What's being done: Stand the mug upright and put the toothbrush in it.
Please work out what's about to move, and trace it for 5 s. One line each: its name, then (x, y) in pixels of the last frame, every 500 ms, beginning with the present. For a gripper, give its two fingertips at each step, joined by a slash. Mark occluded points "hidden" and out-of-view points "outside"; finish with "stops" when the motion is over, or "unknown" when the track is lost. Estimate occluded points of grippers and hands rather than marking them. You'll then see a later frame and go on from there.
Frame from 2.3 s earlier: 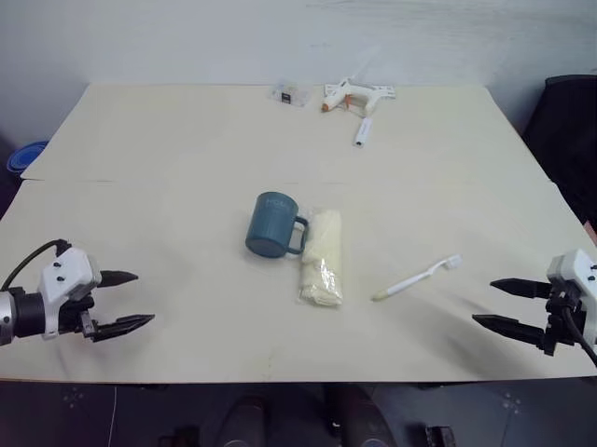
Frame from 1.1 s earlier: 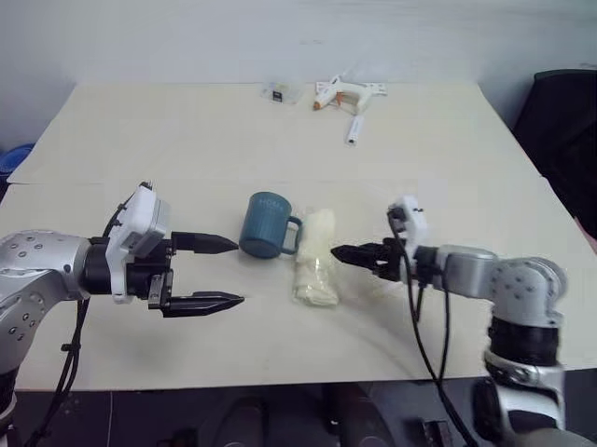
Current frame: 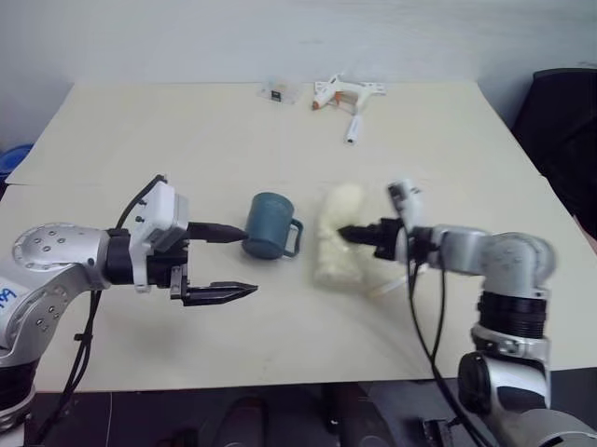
teal mug: (270, 225) (270, 226) (276, 226) (277, 226) (254, 223) (234, 220) (229, 220) (213, 216) (224, 214) (269, 208) (315, 201)
cream cloth in plastic bag: (340, 235) (493, 256) (525, 274) (527, 281) stops
left gripper: (249, 236)/(258, 288) (296, 226)/(298, 279) (307, 222)/(310, 272) (309, 217)/(329, 248) (286, 212)/(309, 236) (262, 208)/(284, 232) (251, 219)/(274, 246) (234, 216)/(254, 242) (233, 206)/(251, 224) (269, 207)/(282, 219) (305, 208)/(313, 214)
right gripper: (340, 229)/(337, 232) (492, 247)/(490, 251) (518, 270)/(517, 274) (451, 237)/(438, 268) (412, 220)/(396, 257) (387, 213)/(371, 248) (375, 212)/(361, 247) (374, 210)/(359, 244) (370, 208)/(356, 242) (382, 208)/(366, 240) (393, 209)/(376, 239)

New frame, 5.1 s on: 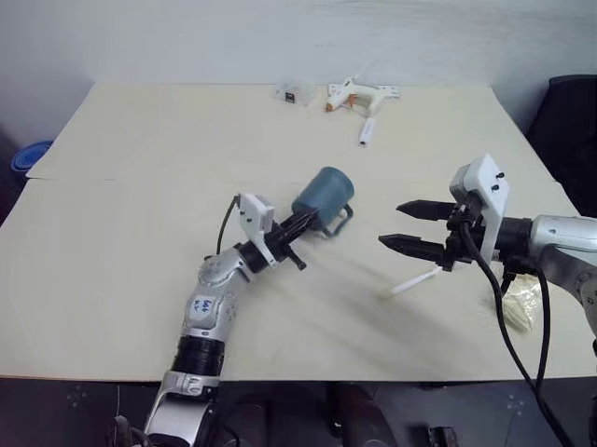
teal mug: (324, 200) (324, 206) (325, 207) (320, 202) (314, 201) (314, 196) (316, 185) (306, 202) (290, 213) (276, 218) (278, 219)
left gripper: (312, 209)/(319, 213) (328, 217)/(334, 231) (350, 218)/(355, 244) (340, 212)/(345, 234) (328, 210)/(331, 233) (324, 206)/(327, 222) (323, 199)/(329, 207) (312, 218)/(318, 222) (301, 233)/(308, 238) (279, 245)/(291, 257) (241, 256)/(264, 288)
right gripper: (396, 209)/(378, 238) (406, 218)/(387, 249) (415, 232)/(396, 264) (424, 238)/(402, 270) (419, 235)/(396, 267) (413, 228)/(391, 261) (406, 222)/(385, 255) (395, 215)/(377, 247) (388, 214)/(373, 246) (387, 216)/(372, 246) (389, 220)/(372, 247)

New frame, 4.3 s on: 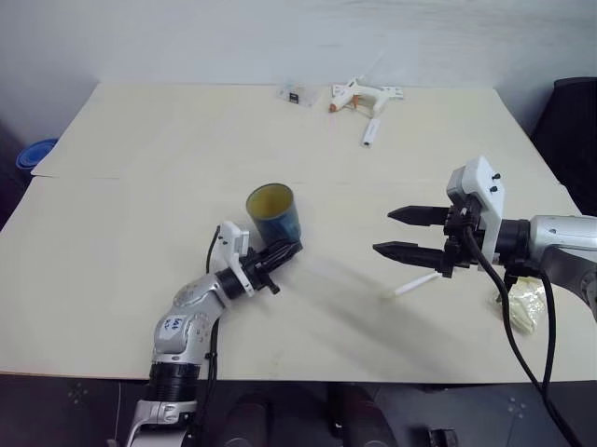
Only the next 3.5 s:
teal mug: (275, 217) (277, 218) (274, 220) (263, 222) (258, 222) stops
cream cloth in plastic bag: (534, 287) (531, 284) (527, 280) (520, 273) (513, 271) (506, 268) (507, 269) (512, 271)
white toothbrush: (425, 278) (423, 278) (419, 277) (410, 275) (401, 277) (391, 279) (312, 200) (245, 131)
left gripper: (294, 240)/(302, 245) (256, 252)/(275, 276) (244, 251)/(258, 294) (252, 245)/(253, 304) (252, 242)/(255, 301) (253, 238)/(257, 298) (202, 221)/(221, 266) (159, 210)/(188, 246)
right gripper: (386, 214)/(372, 246) (388, 218)/(372, 247) (401, 237)/(390, 255) (414, 263)/(410, 269) (403, 262)/(399, 268) (393, 262)/(388, 267) (310, 185)/(305, 190) (243, 120)/(237, 124)

